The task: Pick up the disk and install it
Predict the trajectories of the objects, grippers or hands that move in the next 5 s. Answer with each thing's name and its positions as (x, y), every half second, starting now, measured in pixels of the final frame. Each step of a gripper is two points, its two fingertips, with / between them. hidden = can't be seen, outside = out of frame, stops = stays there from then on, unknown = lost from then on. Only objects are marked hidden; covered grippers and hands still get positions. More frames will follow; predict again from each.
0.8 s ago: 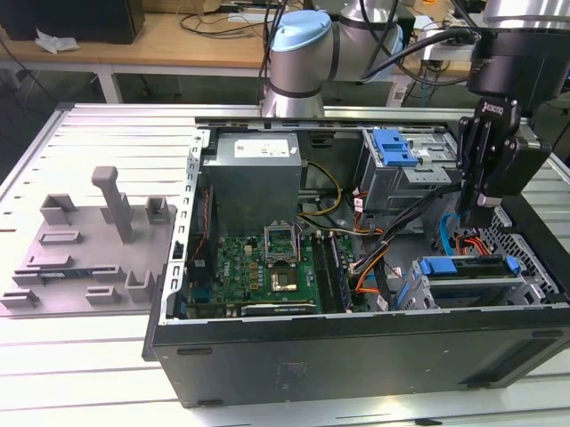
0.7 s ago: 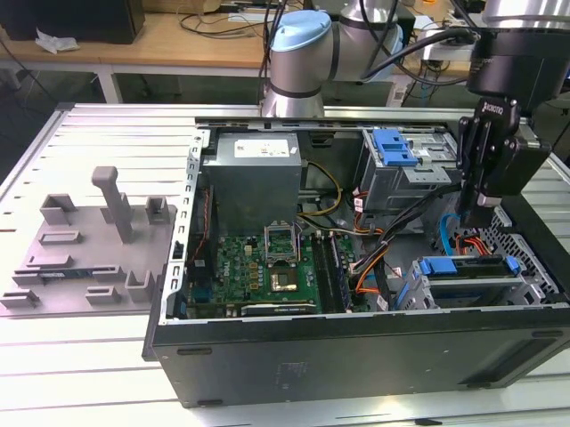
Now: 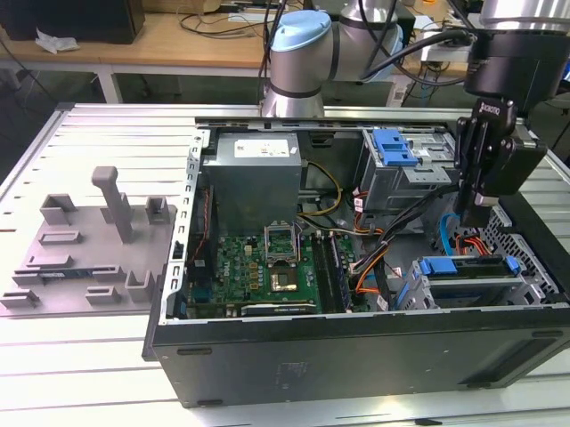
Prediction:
gripper: (467, 214)/(476, 224) (466, 213)/(475, 223) (469, 218)/(471, 221) (470, 224)/(472, 227) (470, 224)/(472, 227) (470, 222)/(472, 225) (471, 220)/(473, 224) (470, 219)/(472, 222) (468, 218)/(470, 222) (475, 230)/(477, 234) (477, 236)/(479, 240)

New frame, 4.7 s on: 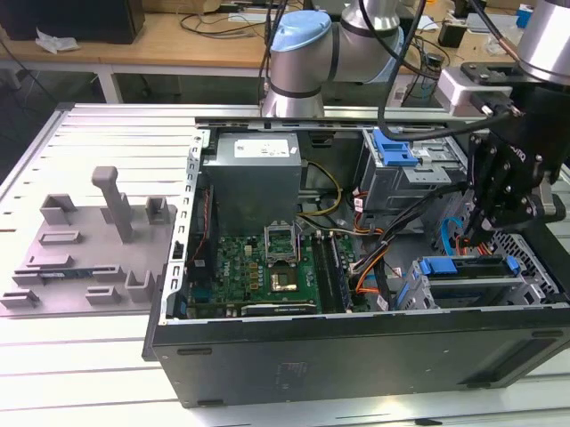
gripper: (477, 234)/(479, 238) (477, 238)/(479, 242) (477, 242)/(479, 246) (477, 242)/(479, 247) (479, 246)/(481, 251) (479, 247)/(481, 252) (478, 248)/(480, 252) (478, 250)/(480, 255) (477, 253)/(479, 257) (473, 257)/(475, 262) (483, 232)/(488, 242)

